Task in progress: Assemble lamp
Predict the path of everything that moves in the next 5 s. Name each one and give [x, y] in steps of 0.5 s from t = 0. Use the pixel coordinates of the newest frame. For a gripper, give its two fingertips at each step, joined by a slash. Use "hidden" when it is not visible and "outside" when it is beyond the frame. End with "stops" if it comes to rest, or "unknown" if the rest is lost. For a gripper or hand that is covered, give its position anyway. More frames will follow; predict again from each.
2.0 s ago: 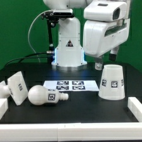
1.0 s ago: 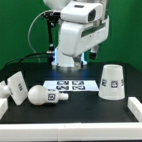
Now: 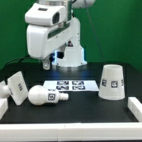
gripper: [48, 67]/[59, 58] [44, 64]/[59, 57] [43, 63]/[62, 56] [34, 59]/[58, 54] [33, 56]/[58, 55] [24, 57]/[42, 59] [27, 56]/[38, 62] [26, 57]/[26, 63] [25, 58]/[20, 64] [13, 63]/[5, 67] [8, 69]/outside

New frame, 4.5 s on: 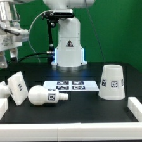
white square lamp base: [13, 89] [13, 89] [14, 89] [15, 89] [17, 88] [19, 88] [19, 88] [19, 88] [19, 88] [20, 88] [21, 87]
gripper: [13, 63]/[5, 67] [8, 69]/outside [12, 77]/[4, 82] [14, 82]/[7, 89] [17, 85]/[11, 93] [16, 87]/[13, 90] [16, 87]/[13, 90] [16, 87]/[13, 91] [19, 87]/[13, 95] [20, 87]/[14, 95] [18, 89]/[16, 93]

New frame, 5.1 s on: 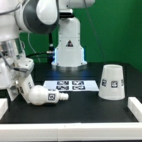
white square lamp base: [21, 87] [14, 72] [25, 66] [33, 63] [42, 63] [64, 67] [68, 69] [76, 77] [81, 80] [84, 88] [88, 93]
gripper: [18, 89]/[16, 93] [10, 77]/[8, 80] [20, 68]/[22, 70] [27, 66]/[34, 65] [35, 67]/[46, 65] [56, 71]/[67, 70] [58, 72]/[69, 71] [70, 80]/[81, 80] [74, 82]/[85, 82] [80, 90]/[90, 90] [82, 96]/[93, 96]

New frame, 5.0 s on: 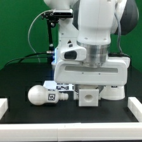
gripper: [82, 96]/[93, 96] [80, 97]/[96, 98] [74, 94]/[98, 95] [74, 91]/[100, 92] [72, 86]/[98, 87] [71, 84]/[97, 86] [79, 86]/[104, 87] [77, 86]/[102, 87] [72, 88]/[96, 91] [74, 91]/[97, 94] [73, 96]/[97, 100]

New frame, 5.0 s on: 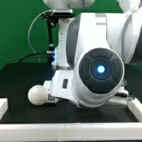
white square lamp base: [87, 94] [90, 87] [94, 80] [97, 74] [105, 87] [112, 98] [117, 108] [121, 113] [123, 115] stops
gripper: [73, 96]/[97, 100] [76, 97]/[94, 100] [78, 88]/[97, 90] [86, 73]/[107, 74] [96, 84]/[118, 83] [98, 88]/[121, 88] [106, 99]/[129, 99] [108, 105]/[130, 105] [112, 108]/[135, 108] [109, 108]/[138, 108] [105, 93]/[136, 92]

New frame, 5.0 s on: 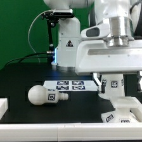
gripper: [105, 93]/[136, 92] [75, 84]/[105, 83] [74, 86]/[104, 86] [55, 81]/[83, 80] [54, 82]/[75, 81] [46, 81]/[57, 82] [38, 79]/[45, 81] [37, 81]/[44, 83] [34, 77]/[38, 82] [33, 81]/[36, 87] [35, 88]/[38, 96]

